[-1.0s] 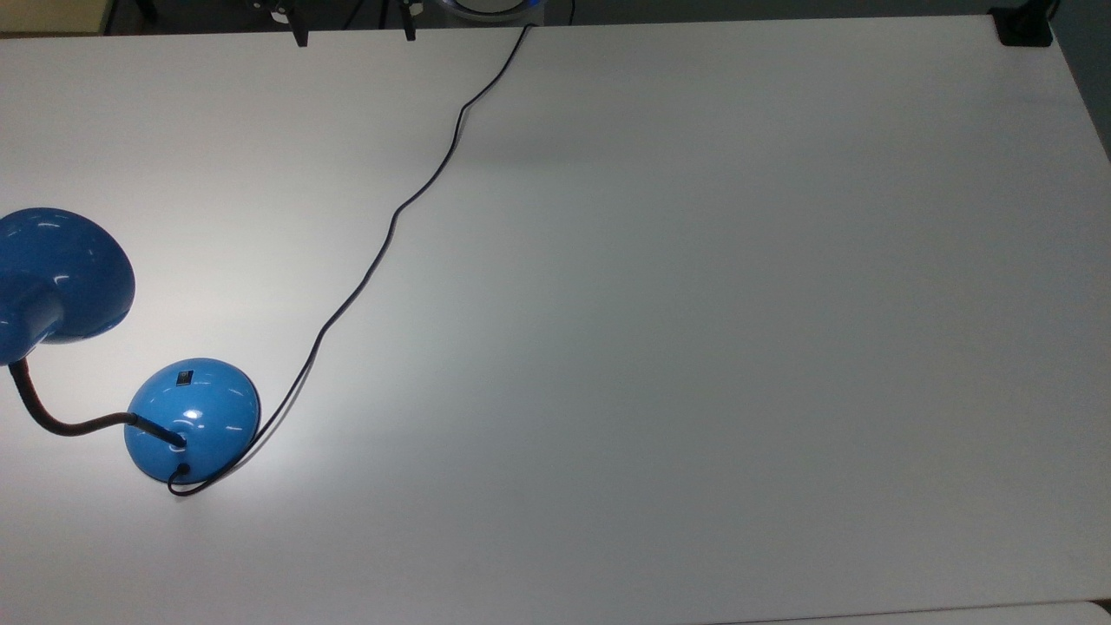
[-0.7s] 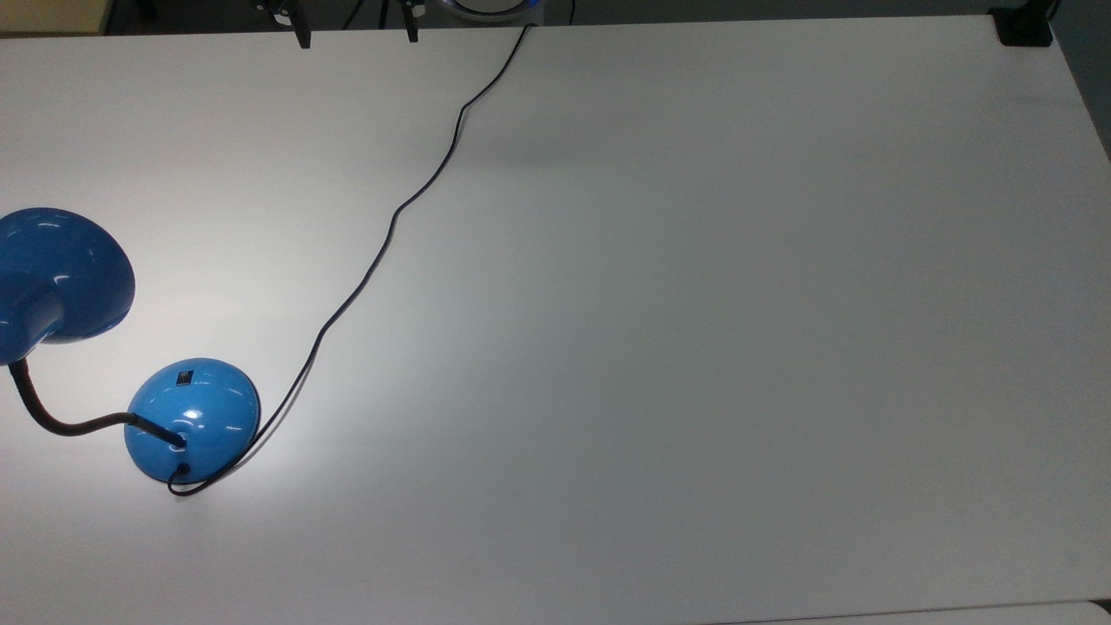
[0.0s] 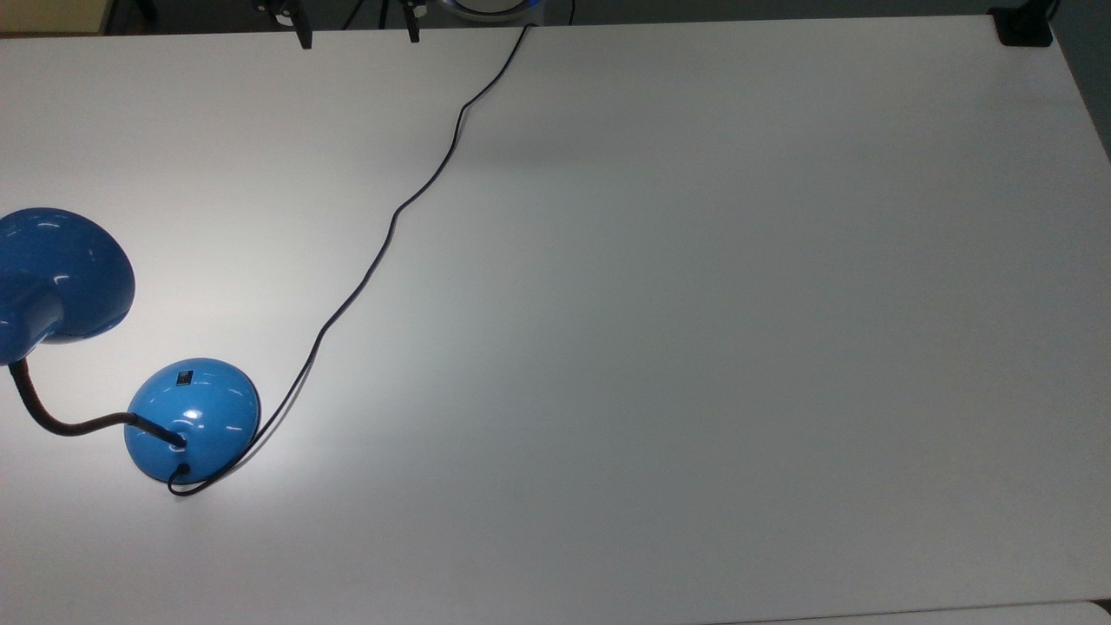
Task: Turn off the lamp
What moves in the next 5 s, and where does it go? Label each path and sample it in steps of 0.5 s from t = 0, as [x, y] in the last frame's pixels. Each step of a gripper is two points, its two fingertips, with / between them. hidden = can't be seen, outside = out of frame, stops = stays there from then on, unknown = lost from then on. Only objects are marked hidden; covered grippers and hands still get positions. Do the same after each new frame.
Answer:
gripper: [310, 42]/[408, 36] [263, 60]/[360, 43] [184, 157]/[267, 151] [201, 264]/[203, 264] [191, 336]/[192, 336] [176, 362]/[177, 362] [174, 369]/[175, 369] [169, 370]/[170, 370] [175, 374]/[175, 375] stops

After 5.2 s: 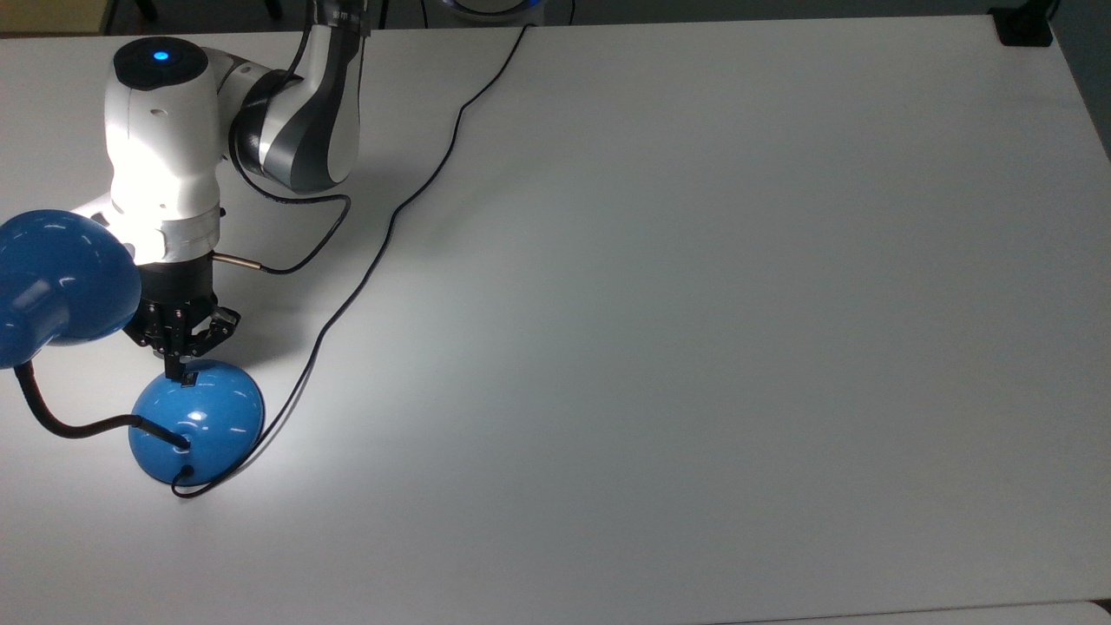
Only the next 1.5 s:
gripper: [177, 374]/[177, 374] [192, 369]/[192, 369] [199, 349]/[201, 349] [260, 187]/[323, 189]

